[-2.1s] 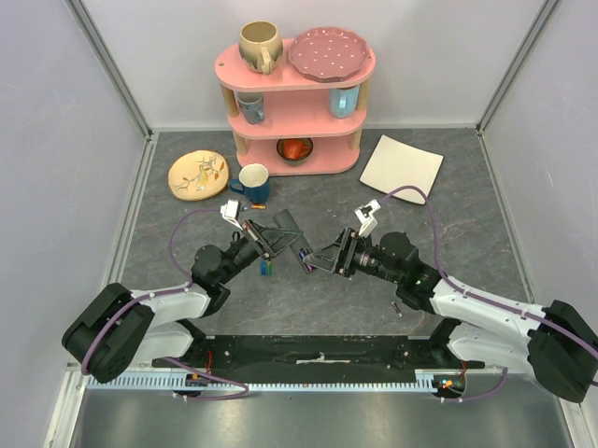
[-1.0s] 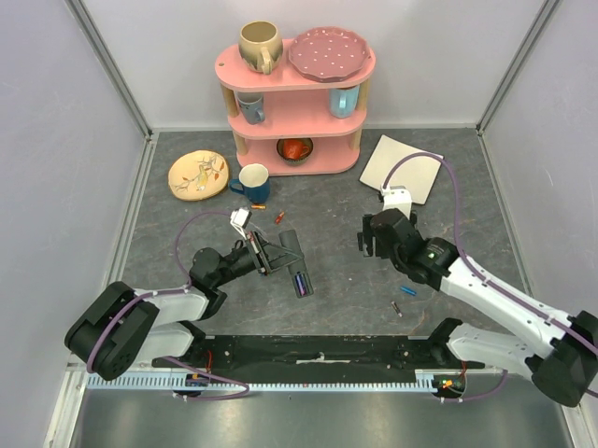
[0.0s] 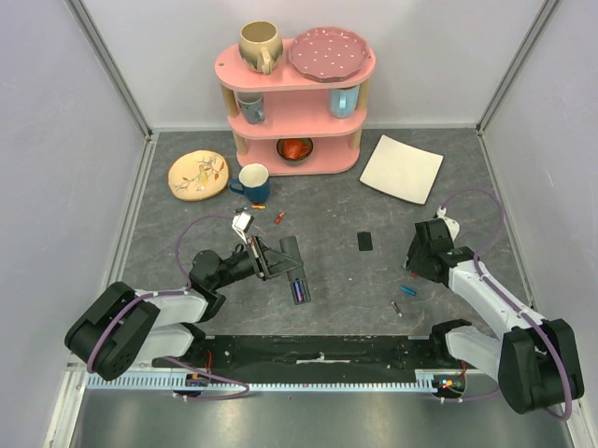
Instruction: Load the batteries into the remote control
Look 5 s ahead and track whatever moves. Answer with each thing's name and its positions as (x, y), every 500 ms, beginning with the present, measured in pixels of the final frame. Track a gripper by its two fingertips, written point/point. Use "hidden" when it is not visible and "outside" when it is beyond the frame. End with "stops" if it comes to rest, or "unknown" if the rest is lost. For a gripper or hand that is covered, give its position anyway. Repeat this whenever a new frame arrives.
red-orange battery: (416, 273) (415, 273) (411, 271) (403, 263) (364, 255) (350, 259) hidden hidden (348, 258) stops
robot's right gripper: (407, 265)/(423, 272) (407, 266)/(419, 272) (408, 266)/(415, 270) (407, 269)/(407, 269) (364, 251)/(364, 251) (348, 257)/(348, 257) (345, 256)/(351, 254) (340, 250)/(351, 246) (343, 257)/(351, 253) stops

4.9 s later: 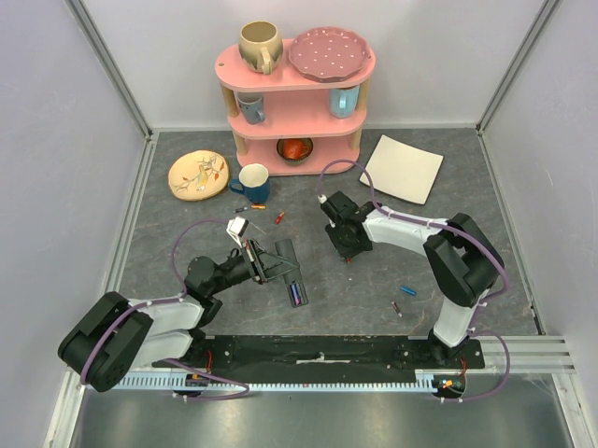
black remote control: (292, 273) (292, 273) (292, 273) (292, 273) (298, 265) (302, 264) (304, 264) (303, 265) stops
red-orange battery: (349, 259) (348, 259) (348, 259) (349, 257) (339, 241) (324, 271) (318, 280) (317, 282) stops
blue-purple battery: (294, 294) (294, 294) (294, 294) (295, 294) (303, 285) (309, 284) stops
robot's left gripper: (299, 263)/(298, 263) (299, 263)/(298, 263) (299, 263)/(298, 263) (299, 263)/(299, 263) (303, 255)/(303, 255) (306, 255)/(307, 254) (309, 255)/(309, 254) (310, 257)/(311, 256) (310, 257)/(310, 256) (308, 259)/(308, 258) (304, 258)/(305, 257)
robot's right gripper: (344, 258)/(351, 254) (344, 257)/(350, 255) (346, 259)/(350, 257) (351, 256)/(351, 256) (343, 248)/(343, 248) (329, 278)/(329, 278) (323, 286)/(323, 286) stops

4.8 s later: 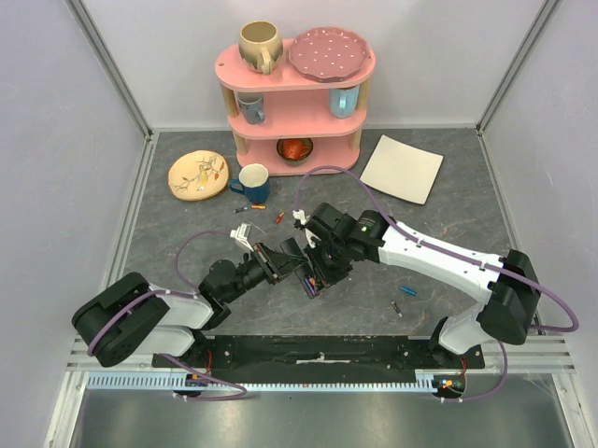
red-orange battery: (314, 284) (313, 282) (316, 280) (317, 279) (318, 278) (319, 279) (321, 280) (323, 283) (326, 287) (323, 284) (319, 279)
robot's right gripper: (319, 288)/(319, 288) (320, 287)/(320, 287) (322, 285)/(322, 285) (323, 282)/(323, 282) (322, 282)/(326, 280) (323, 282)/(328, 280) (324, 283)/(330, 279) (324, 283)/(331, 278) (321, 280)/(329, 275) (322, 251)/(331, 246) (320, 250)/(340, 241)

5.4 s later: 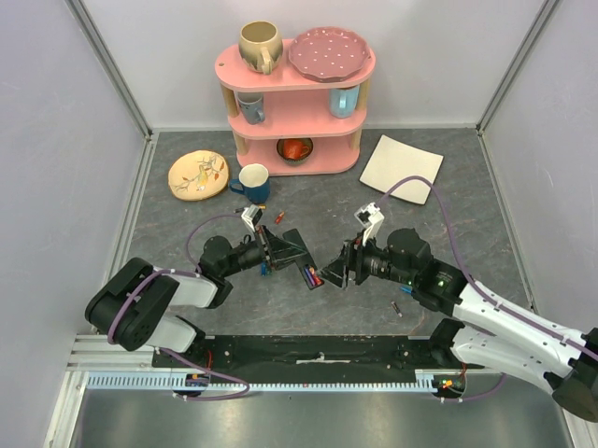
red-orange battery: (316, 276) (314, 276) (314, 276) (313, 277) (312, 277) (311, 277) (310, 278) (311, 280) (311, 286) (312, 290) (311, 291)
blue-purple battery: (311, 277) (309, 278) (309, 278) (308, 278) (307, 279) (306, 279) (306, 280) (306, 282) (306, 287) stops
robot's right gripper: (316, 272)/(330, 262) (316, 284)/(325, 272) (315, 286)/(322, 275) (315, 285)/(322, 276) (313, 285)/(319, 277) (311, 286)/(316, 279) (311, 286)/(313, 282) (309, 286)/(311, 283) (309, 285)/(314, 279) (309, 282)/(312, 278) (306, 284)/(308, 282)

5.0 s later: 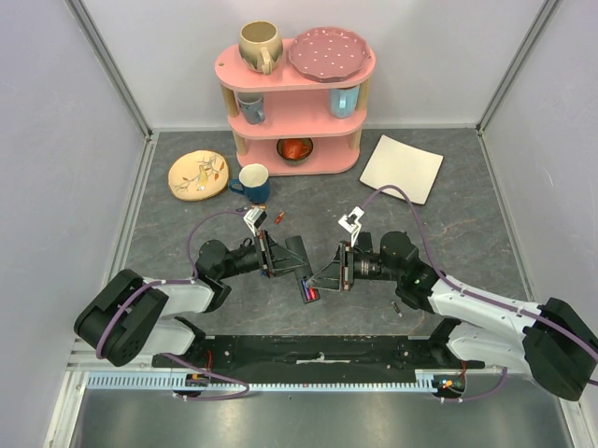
black remote control: (303, 270) (302, 268) (298, 260) (299, 260) (300, 260) (296, 269) (292, 275) (291, 277) (291, 278) (291, 278) (293, 271)
red-orange battery: (311, 291) (311, 290) (310, 282) (310, 282) (311, 281) (306, 289) (302, 296) (301, 297) (301, 299) (301, 299) (304, 291)
blue-purple battery: (306, 291) (306, 290) (305, 282) (305, 282) (305, 282) (301, 290) (296, 296) (296, 298) (295, 300) (295, 299) (299, 292)
robot's left gripper: (309, 262)/(308, 261) (308, 260)/(308, 259) (304, 252)/(304, 252) (306, 252)/(306, 252) (306, 252)/(306, 252) (302, 260)/(302, 260) (297, 267)/(297, 267) stops
robot's right gripper: (306, 284)/(308, 282) (305, 285)/(309, 282) (304, 281)/(307, 280) (305, 280)/(305, 280) (312, 267)/(319, 265) (354, 245)/(369, 242) (356, 249)/(376, 244) (357, 243)/(374, 239) stops

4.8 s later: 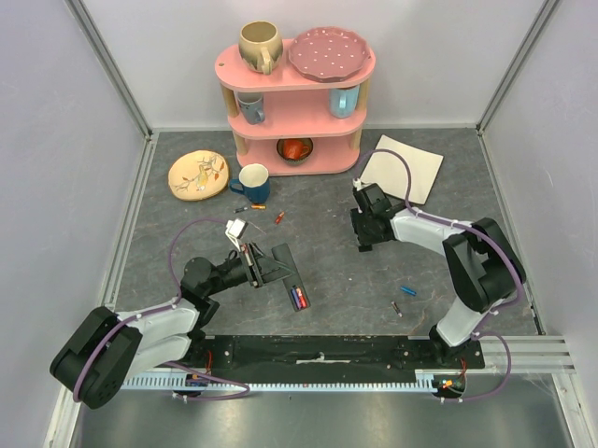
black remote control: (291, 277) (299, 257) (311, 256) stops
red-orange battery: (301, 298) (311, 275) (323, 273) hidden hidden hidden hidden hidden hidden hidden hidden
blue-purple battery: (295, 299) (306, 276) (318, 274) hidden hidden hidden hidden hidden hidden hidden hidden
black battery cover: (364, 243) (344, 245) (338, 264) (326, 269) (321, 271) stops
robot's left gripper: (297, 269)/(296, 269) (303, 249)/(303, 248) (315, 248)/(315, 247) (316, 245)/(316, 244) (317, 246)/(318, 245) stops
robot's right gripper: (359, 242)/(370, 240) (342, 244)/(354, 240) (337, 265)/(348, 258) (325, 275)/(336, 268) (323, 276)/(334, 268) stops

